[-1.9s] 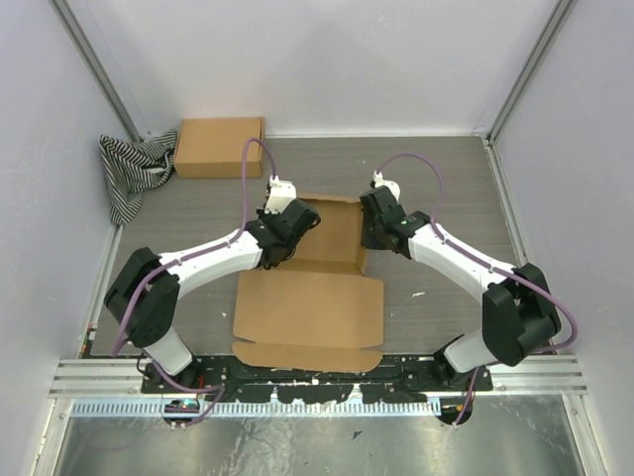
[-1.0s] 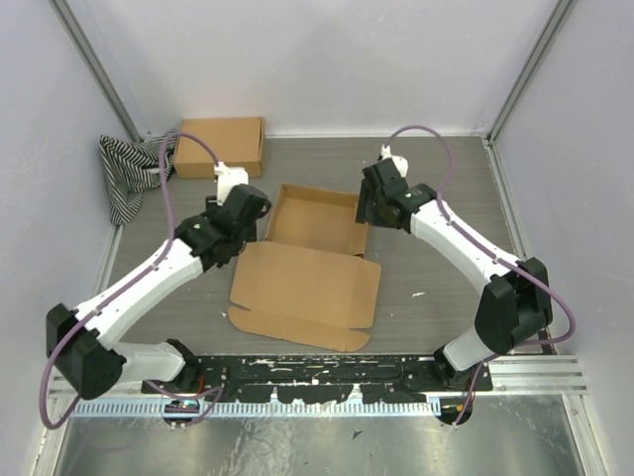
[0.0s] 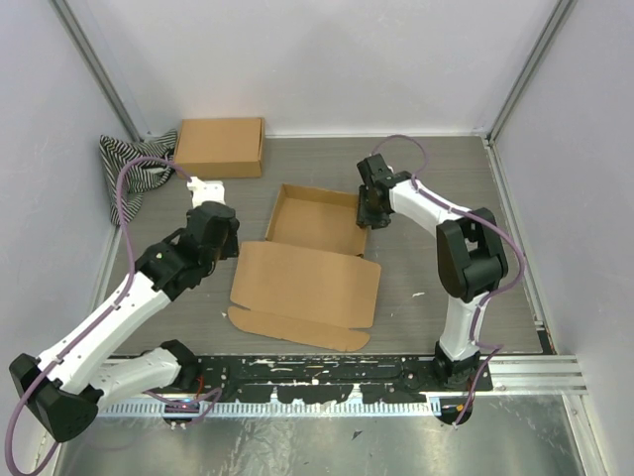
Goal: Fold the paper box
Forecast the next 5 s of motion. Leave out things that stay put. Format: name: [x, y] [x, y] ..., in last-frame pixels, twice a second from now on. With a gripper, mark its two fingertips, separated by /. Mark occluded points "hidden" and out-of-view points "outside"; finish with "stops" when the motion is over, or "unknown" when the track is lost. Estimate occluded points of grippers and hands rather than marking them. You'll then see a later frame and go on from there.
robot's left gripper: [214, 237]/[233, 236] [212, 236]/[230, 236] [211, 238]/[228, 238] [211, 239]/[228, 238] [236, 228]/[259, 227] [268, 218]/[284, 218] [277, 226]/[279, 226] [268, 221]/[268, 221] [266, 226]/[266, 226] [249, 215]/[271, 221] [220, 232]/[246, 233]
robot's right gripper: [362, 227]/[371, 228] [371, 233]/[371, 233] [371, 235]/[373, 235] [368, 229]/[383, 229] [360, 204]/[375, 203] [371, 209]/[387, 209] [372, 221]/[387, 221] [370, 222]/[385, 222] [371, 225]/[385, 224] [361, 208]/[376, 206] [316, 199]/[337, 189]

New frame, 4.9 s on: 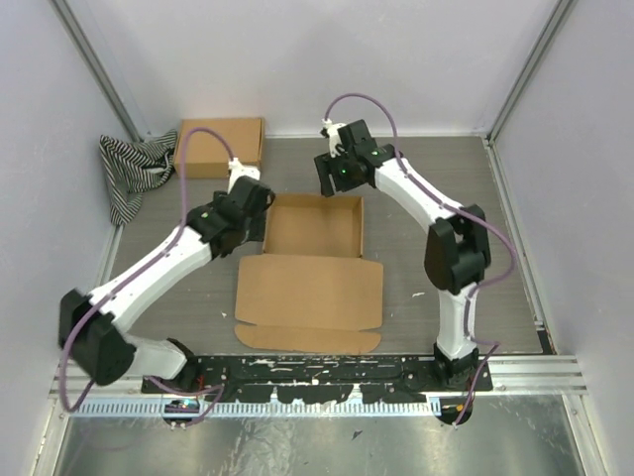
brown cardboard box with hinged lid: [310, 276] [310, 276] [294, 275] [302, 260] [309, 255] [308, 258] [308, 258] [322, 246] [336, 237] [337, 233] [329, 227]
robot's left gripper: [228, 225]/[254, 227] [205, 246]/[232, 245] [209, 248]/[234, 247] [210, 247]/[234, 246] [217, 256]/[240, 253] [227, 263]/[249, 259] [240, 261]/[261, 260] [244, 258]/[264, 257] [245, 260]/[264, 257] [260, 245]/[280, 243] [264, 247]/[282, 248]
robot's right gripper: [322, 193]/[343, 185] [302, 202]/[321, 189] [320, 207]/[327, 203] [381, 239]/[383, 239] [353, 282]/[368, 282] [340, 207]/[359, 202] [348, 217]/[365, 209] [361, 243]/[369, 240] [393, 279]/[394, 279] [368, 258]/[381, 260] [372, 248]/[374, 248]

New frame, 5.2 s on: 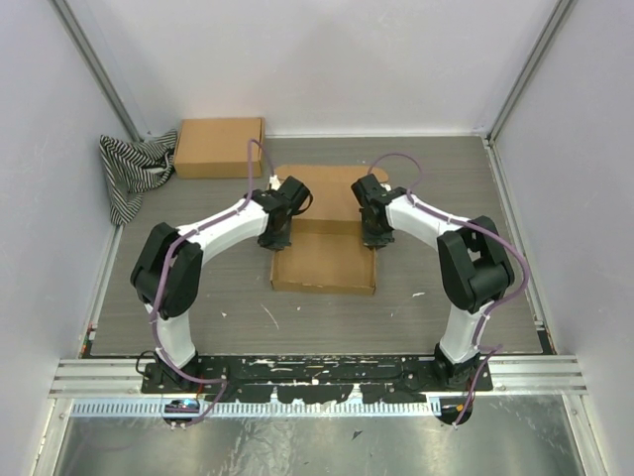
robot's left gripper: [273, 248]/[274, 248] [270, 247]/[270, 247] [266, 250]/[266, 250] [251, 241]/[278, 241] [239, 199]/[261, 193] [247, 205]/[266, 199] [263, 200]/[267, 198] [265, 201]/[277, 196] [279, 197]/[279, 197] [263, 197]/[263, 197] [266, 197]/[266, 197]
robot's right gripper: [374, 248]/[375, 248] [369, 254]/[376, 253] [368, 261]/[368, 261] [369, 245]/[385, 245] [385, 206]/[401, 209] [386, 216]/[402, 218] [387, 216]/[402, 218] [386, 216]/[401, 219] [387, 215]/[403, 218] [393, 202]/[410, 207] [373, 206]/[386, 210]

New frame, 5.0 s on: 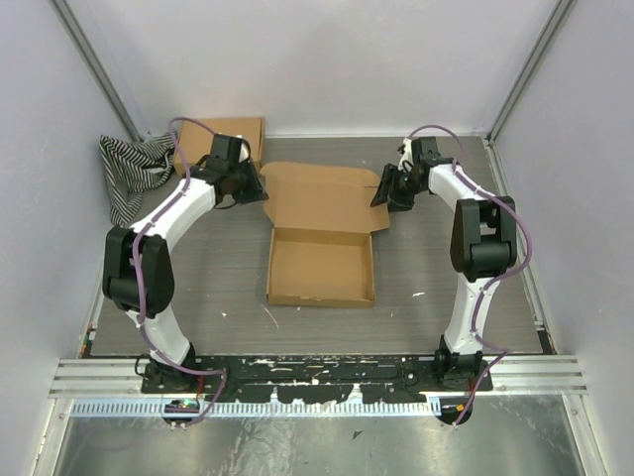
brown cardboard box with hinged lid: [323, 233] [325, 234] [324, 232] [324, 233] [328, 234] [329, 236] [329, 238] [331, 241] [332, 246] [332, 243] [321, 233]
robot's left gripper: [266, 197]/[266, 197] [271, 198]/[271, 198] [270, 194]/[270, 194] [255, 195]/[271, 193] [246, 176]/[264, 175] [255, 194]/[272, 194] [251, 191]/[268, 192] [266, 193]/[267, 193] [274, 194]/[277, 194] [274, 197]/[274, 197] [272, 176]/[272, 176]
robot's right gripper: [372, 205]/[385, 210] [368, 194]/[376, 197] [371, 195]/[374, 196] [369, 193]/[369, 193] [378, 187]/[378, 187] [379, 191]/[379, 191] [378, 192]/[378, 192] [378, 197]/[378, 197] [377, 198]/[377, 198] [374, 196]/[376, 196] [377, 183]/[380, 182]

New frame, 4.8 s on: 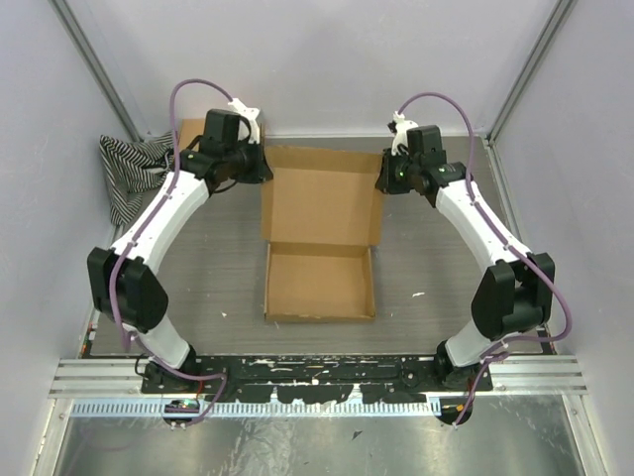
brown cardboard box with hinged lid: [321, 232] [323, 234] [326, 217] [324, 205] [333, 201] [332, 216] [335, 232] [335, 239] [335, 249] [333, 259] [333, 259]
robot's left gripper: [271, 176]/[271, 176] [275, 179]/[275, 179] [279, 159]/[279, 159] [278, 152]/[283, 152] [277, 162]/[277, 162] [284, 169]/[284, 169] [285, 188]/[285, 188] [283, 200]/[283, 200] [266, 236]/[281, 237] [229, 249]/[250, 250] [269, 250]/[290, 252]
robot's right gripper: [376, 186]/[380, 186] [377, 192]/[380, 191] [383, 173]/[383, 173] [379, 161]/[379, 161] [380, 148]/[380, 148] [387, 174]/[387, 174] [390, 187]/[390, 187] [382, 226]/[397, 227] [399, 234]/[416, 235] [389, 229]/[414, 234] [372, 251]/[395, 254]

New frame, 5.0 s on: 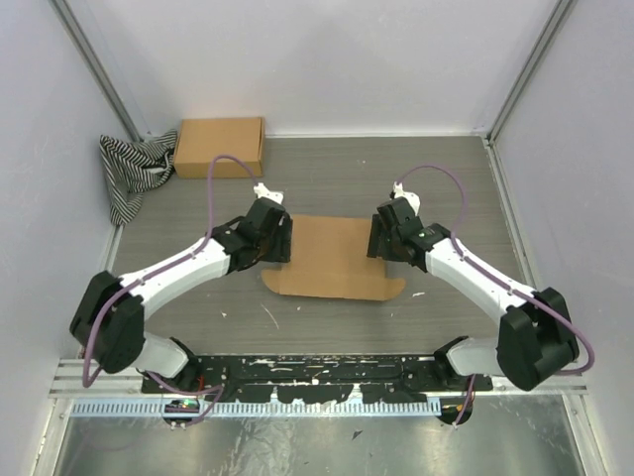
brown cardboard box with hinged lid: [333, 259] [329, 251] [328, 233] stops
robot's left gripper: [268, 250]/[289, 252] [278, 247]/[296, 249] [276, 220]/[296, 221] [249, 251]/[272, 249] [262, 250]/[287, 250] [264, 254]/[288, 256] [275, 261]/[293, 263] [270, 263]/[292, 265] [262, 254]/[288, 255] [274, 255]/[297, 255] [277, 262]/[297, 262]
robot's right gripper: [373, 251]/[396, 253] [364, 246]/[382, 249] [364, 220]/[383, 224] [374, 238]/[400, 243] [368, 257]/[396, 260] [359, 263]/[386, 264] [356, 267]/[381, 267] [359, 264]/[386, 265] [357, 260]/[388, 263] [354, 266]/[381, 268] [352, 266]/[376, 268]

